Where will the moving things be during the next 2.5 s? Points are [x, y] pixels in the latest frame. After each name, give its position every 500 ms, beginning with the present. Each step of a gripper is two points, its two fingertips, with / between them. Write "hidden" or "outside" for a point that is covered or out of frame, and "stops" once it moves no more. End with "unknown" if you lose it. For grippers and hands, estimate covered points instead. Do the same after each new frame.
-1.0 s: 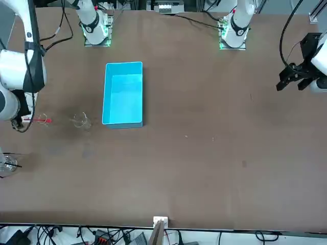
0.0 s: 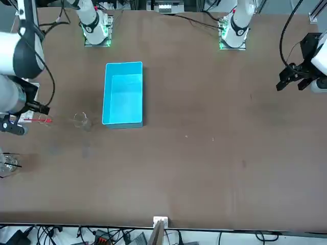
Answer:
left gripper: [48, 113]/[36, 105] [43, 100]/[24, 94] [42, 86]/[20, 82] [43, 75]/[21, 73] [43, 72]/[20, 72] [42, 70]/[20, 70]

